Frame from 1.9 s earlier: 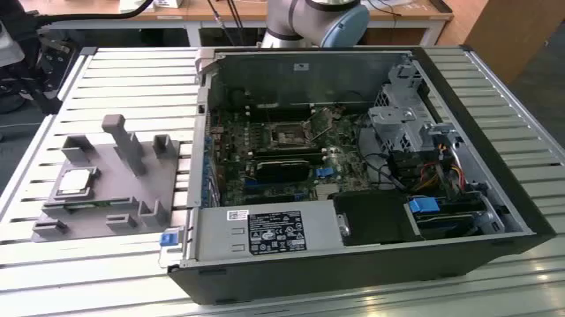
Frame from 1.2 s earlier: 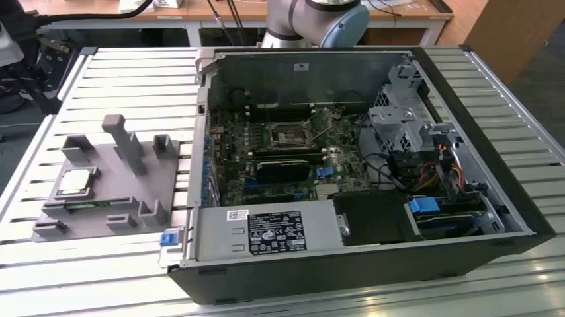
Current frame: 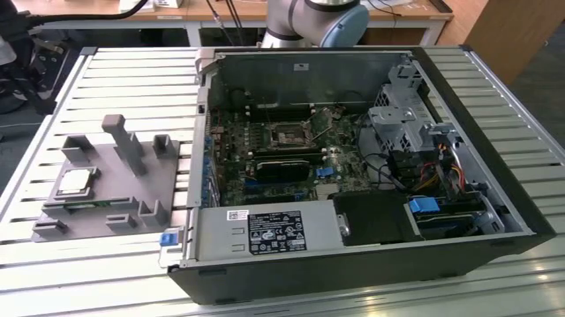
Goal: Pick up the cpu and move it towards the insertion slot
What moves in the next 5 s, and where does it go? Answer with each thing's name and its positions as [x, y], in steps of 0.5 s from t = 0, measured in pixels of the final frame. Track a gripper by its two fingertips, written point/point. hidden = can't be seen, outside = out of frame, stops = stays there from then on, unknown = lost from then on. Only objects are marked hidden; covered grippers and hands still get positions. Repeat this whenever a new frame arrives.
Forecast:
gripper: [47, 109]/[47, 109] [45, 109]/[44, 109] [42, 109]/[42, 109] [40, 109]/[39, 110] [39, 110]/[39, 110] [38, 110]/[38, 110] [36, 110]/[36, 110] [36, 110]/[35, 110] [34, 110]/[33, 110] [28, 111]/[28, 111] [25, 112]/[25, 112]

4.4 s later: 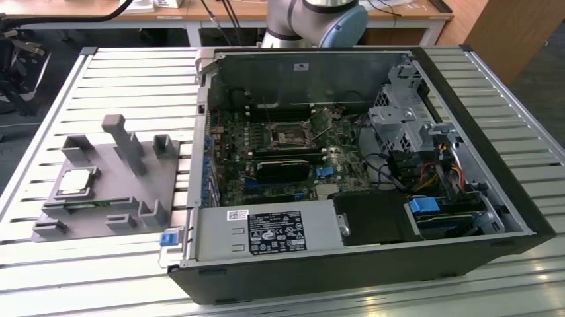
gripper: [30, 110]/[30, 110] [25, 112]/[25, 112] [27, 117]/[26, 117] [32, 122]/[27, 122] [45, 126]/[21, 127] [53, 129]/[16, 131] [57, 133]/[16, 136] [60, 137]/[19, 139] [63, 140]/[23, 143] [66, 143]/[26, 145] [68, 145]/[29, 148]

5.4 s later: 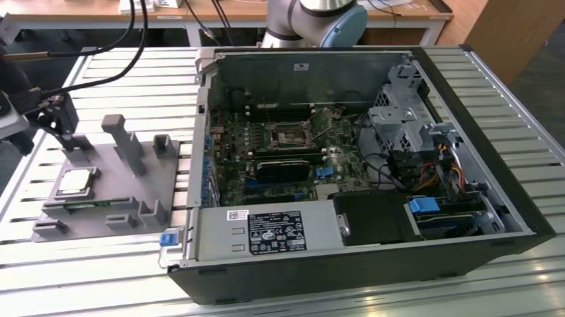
gripper: [69, 147]/[30, 149] [70, 148]/[32, 151] [72, 150]/[34, 153] [74, 154]/[36, 156] [77, 158]/[40, 160] [79, 161]/[43, 164] [82, 164]/[46, 167] [83, 167]/[48, 171] [86, 170]/[51, 174] [87, 173]/[53, 176] [88, 175]/[54, 178]

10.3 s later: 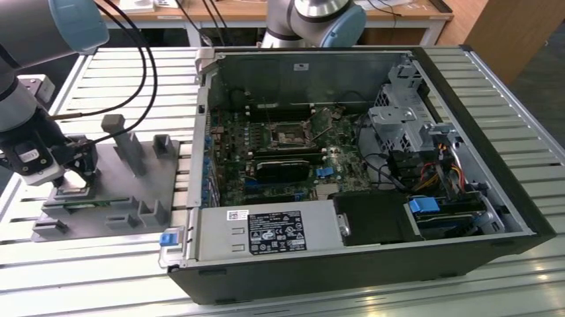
silver square CPU: [75, 181] [74, 180] [74, 180] [73, 178] [71, 176] [69, 173] [67, 171] [66, 170] stops
gripper: [88, 180]/[62, 182] [88, 179]/[61, 181] [87, 179]/[60, 181] [86, 178]/[59, 180] [85, 177]/[58, 179] [83, 175]/[56, 177] [82, 173]/[55, 175] stops

